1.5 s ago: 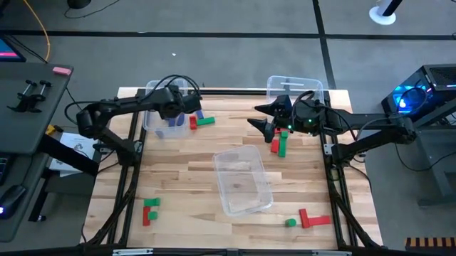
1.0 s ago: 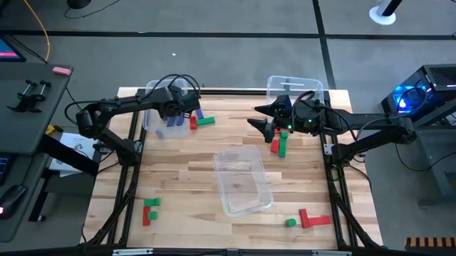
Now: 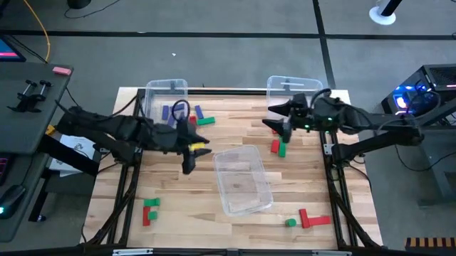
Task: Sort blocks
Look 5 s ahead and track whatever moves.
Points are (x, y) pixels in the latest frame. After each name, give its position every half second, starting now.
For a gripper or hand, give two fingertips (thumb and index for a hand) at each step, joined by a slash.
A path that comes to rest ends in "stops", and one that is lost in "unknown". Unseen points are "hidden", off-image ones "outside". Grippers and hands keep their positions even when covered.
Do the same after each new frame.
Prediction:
blue block: (199, 112) (199, 112) (199, 112) (199, 112) (199, 112) hidden hidden (211, 106) stops
human hand: outside outside outside (181, 253)/(186, 245) (175, 251)/(182, 244) (180, 250)/(188, 242) (180, 246)/(195, 237) (179, 242)/(201, 232) (180, 238)/(204, 228) stops
robot's left gripper: (210, 140)/(212, 148) (207, 93)/(212, 96) (207, 97)/(208, 100) (202, 105)/(202, 105) (195, 111)/(195, 111) (199, 110)/(199, 110) (214, 111)/(214, 111) (216, 99)/(216, 100) (218, 96)/(217, 105) (217, 100)/(216, 109) (217, 103)/(216, 112)
robot's right gripper: (262, 119)/(267, 108) (247, 115)/(252, 106) (248, 117)/(253, 108) (248, 120)/(253, 111) (249, 123)/(254, 114) stops

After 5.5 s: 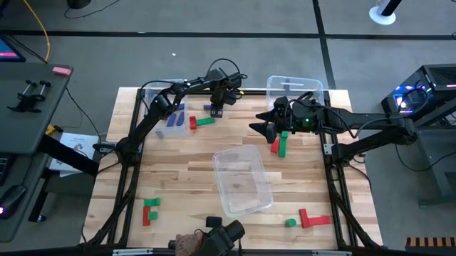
blue block: (209, 107) hidden (181, 96) (178, 105) (176, 116) hidden hidden hidden hidden hidden hidden
short green cylinder: (291, 223) (291, 223) (291, 223) (291, 223) (291, 223) hidden hidden hidden hidden hidden (279, 117)
robot's left gripper: (215, 108)/(215, 109) (209, 74)/(209, 75) (178, 68)/(179, 69) (176, 99)/(177, 99) (168, 99)/(177, 102) (191, 117)/(196, 124) (190, 113)/(196, 121) stops
robot's right gripper: (250, 125)/(256, 117) (250, 125)/(255, 116) (250, 126)/(255, 116) (249, 128)/(255, 118) (249, 128)/(255, 118) (261, 148)/(267, 139) (290, 220)/(297, 207) (290, 228)/(299, 217) (289, 228)/(296, 219) (294, 214)/(297, 208) (284, 106)/(290, 103)

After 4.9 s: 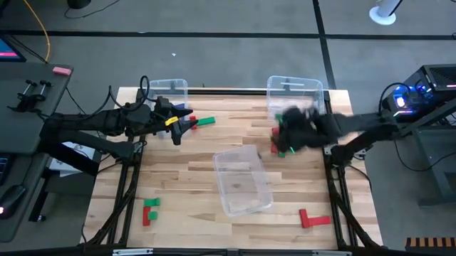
long green block: (282, 148) (282, 148) (282, 148) hidden hidden (282, 148) (286, 149) (279, 120) (285, 115) (292, 110) (296, 107)
robot's left gripper: (193, 111)/(198, 120) (196, 125)/(198, 133) (194, 139)/(195, 148) (193, 138)/(195, 147) (193, 136)/(195, 146) (193, 134)/(195, 143) (192, 134)/(195, 143) (192, 133)/(195, 142) (192, 134)/(195, 143) (189, 159)/(191, 167) (155, 193)/(157, 205)
robot's right gripper: (280, 123)/(286, 119) (292, 91)/(298, 89) (285, 95)/(297, 92) (282, 133)/(294, 128) (284, 148)/(297, 149) (279, 149)/(291, 149) (282, 151)/(292, 150) (278, 126)/(284, 124) (297, 90)/(304, 90) (283, 94)/(296, 91) (278, 100)/(291, 95)

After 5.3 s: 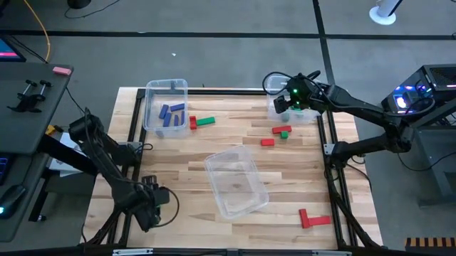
green arch block: hidden hidden hidden (170, 177) (194, 150) (227, 137) (238, 137) (239, 137) (253, 131) (276, 122) (298, 114)
robot's left gripper: (158, 194)/(159, 207) (160, 194)/(160, 206) (158, 192)/(158, 203) (161, 189)/(162, 194) (191, 143)/(192, 148) (231, 136)/(230, 141) (237, 136)/(236, 141) (236, 136)/(236, 141) (235, 135)/(235, 142) (206, 131)/(208, 144) (197, 137)/(201, 146)
robot's right gripper: (278, 101)/(291, 96) (278, 101)/(290, 97) (277, 101)/(290, 97) (276, 103)/(288, 98) (248, 130)/(249, 120) (241, 145)/(242, 129) (241, 148)/(242, 131) (236, 141)/(237, 132) (238, 140)/(238, 133) (259, 120)/(262, 113) (290, 99)/(295, 95)

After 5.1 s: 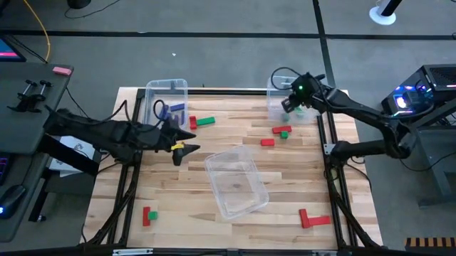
small green cube: (284, 134) (284, 134) hidden hidden hidden hidden (275, 112) hidden hidden hidden hidden
robot's left gripper: (196, 137)/(200, 146) (197, 136)/(201, 146) (196, 139)/(199, 149) (196, 139)/(199, 148) (195, 138)/(199, 148) (195, 138)/(199, 148) (194, 139)/(199, 148) (195, 136)/(200, 145) (197, 109)/(204, 117) (203, 105)/(209, 112) (206, 113)/(208, 121)
robot's right gripper: (291, 97)/(296, 94) (287, 88)/(296, 85) (279, 134)/(288, 131) (283, 137)/(291, 138) (280, 136)/(289, 136) (278, 135)/(286, 135) (270, 136)/(274, 135) (291, 94)/(297, 93) (283, 90)/(297, 90) (269, 106)/(280, 103) (265, 110)/(276, 107)

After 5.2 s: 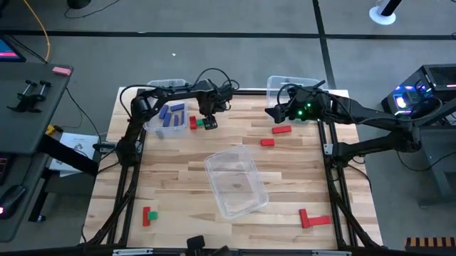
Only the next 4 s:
long green block: (205, 121) (205, 121) (207, 114) (213, 107) (221, 112) (230, 118) (224, 128) (217, 129) (217, 129)
robot's left gripper: (205, 114)/(207, 122) (204, 118)/(206, 126) (205, 121)/(205, 124) (229, 90)/(231, 93) (268, 92)/(270, 95) (269, 82)/(274, 89) (257, 93)/(264, 104) (215, 111)/(223, 121) (211, 120)/(217, 131)
robot's right gripper: (265, 110)/(276, 107) (265, 110)/(276, 107) (266, 111)/(276, 107) (262, 107)/(271, 102) (263, 90)/(264, 81) (262, 95)/(263, 85) (261, 96)/(263, 86) (257, 101)/(260, 92) (253, 103)/(256, 95)

